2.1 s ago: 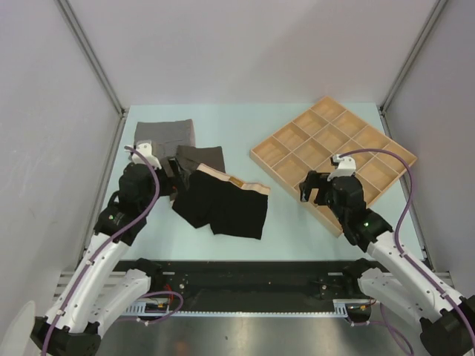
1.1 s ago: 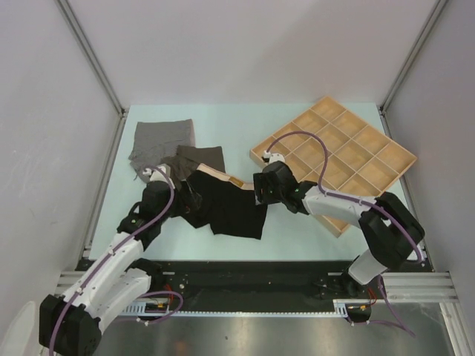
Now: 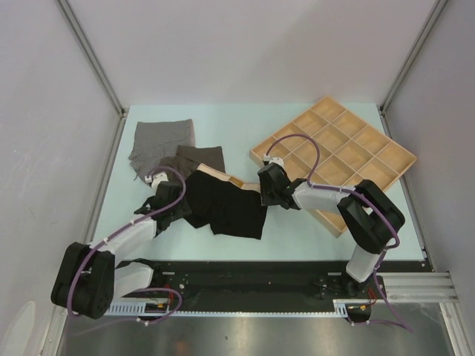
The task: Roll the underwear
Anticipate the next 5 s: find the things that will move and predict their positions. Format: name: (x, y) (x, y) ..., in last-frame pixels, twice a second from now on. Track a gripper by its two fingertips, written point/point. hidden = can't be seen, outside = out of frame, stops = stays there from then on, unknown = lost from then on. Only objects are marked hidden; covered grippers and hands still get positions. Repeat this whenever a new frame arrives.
robot's left gripper: (170, 214)/(185, 207) (179, 204)/(179, 204) (187, 179)/(187, 179) (199, 162)/(201, 162) (178, 166)/(198, 162) (182, 204)/(199, 199) (185, 211)/(202, 206) (183, 220)/(199, 215) (186, 235)/(200, 231) (189, 249)/(197, 246) (197, 247)/(197, 247)
robot's right gripper: (263, 199)/(269, 199) (266, 201)/(266, 201) (259, 230)/(259, 230) (244, 239)/(260, 236) (250, 235)/(260, 228) (245, 240)/(249, 233) (248, 242)/(253, 234) (245, 233)/(245, 233) (245, 245)/(245, 245) stops

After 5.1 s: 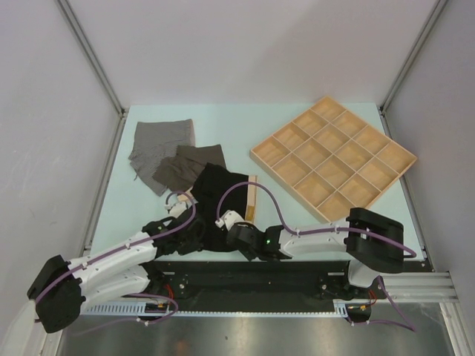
black underwear with beige waistband: (223, 210) (230, 212) (232, 204) (224, 182) (225, 171) (230, 162) (228, 152) (236, 194) (235, 197) (234, 201) (233, 203)
robot's left gripper: (198, 247)/(198, 247) (197, 244)/(197, 244) (201, 222)/(201, 222) (206, 149)/(206, 149) (199, 142)/(199, 142) (208, 124)/(208, 124) (208, 148)/(208, 148) (209, 210)/(209, 210) (198, 221)/(198, 221) (213, 192)/(213, 192) (223, 180)/(223, 180)
robot's right gripper: (246, 247)/(246, 247) (252, 258)/(252, 258) (256, 233)/(256, 233) (258, 171)/(258, 171) (259, 154)/(259, 154) (261, 128)/(261, 128) (252, 155)/(252, 155) (246, 226)/(246, 226) (245, 248)/(245, 248) (258, 218)/(258, 218) (264, 206)/(264, 206)

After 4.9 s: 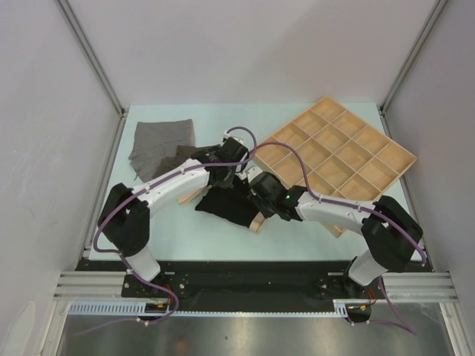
robot's left gripper: (222, 182)/(222, 182) (223, 176)/(223, 176) (225, 177)/(225, 177) (225, 176)/(225, 176) (225, 176)/(225, 176) (225, 176)/(225, 176) (227, 174)/(227, 174) (221, 168)/(239, 174) (196, 190)/(217, 190) (204, 201)/(217, 197) (222, 196)/(223, 196)
robot's right gripper: (263, 207)/(263, 207) (265, 202)/(265, 202) (268, 198)/(268, 198) (269, 194)/(269, 194) (268, 193)/(272, 189) (270, 195)/(275, 191) (271, 196)/(271, 196) (267, 210)/(267, 210) (261, 224)/(261, 224) (257, 228)/(257, 228) (260, 236)/(260, 236)

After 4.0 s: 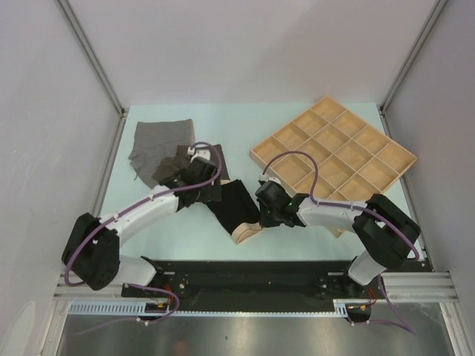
robot's left gripper: (196, 193)/(217, 193) (205, 200)/(217, 197) (224, 195)/(224, 195) (219, 180)/(237, 182) (215, 221)/(233, 228) (222, 231)/(239, 240) (222, 229)/(240, 239) (226, 231)/(244, 241) (215, 234)/(234, 238) (219, 242)/(238, 247) (221, 229)/(240, 229)
robot's right gripper: (261, 224)/(261, 224) (257, 228)/(257, 228) (260, 236)/(260, 236) (265, 239)/(265, 239) stops

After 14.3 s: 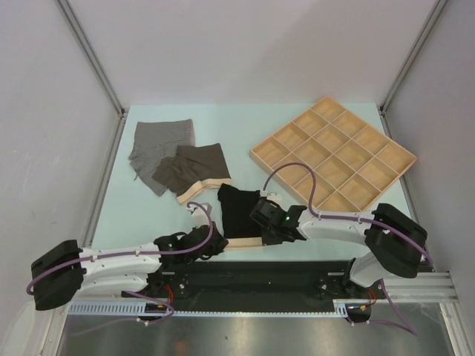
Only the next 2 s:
robot's left gripper: (226, 240)/(226, 240) (226, 240)/(226, 240) (225, 240)/(225, 240) (223, 235)/(231, 235) (245, 235)/(251, 235)
robot's right gripper: (266, 241)/(266, 241) (261, 234)/(261, 234) (256, 235)/(256, 235) (262, 240)/(262, 240) (263, 242)/(263, 242)

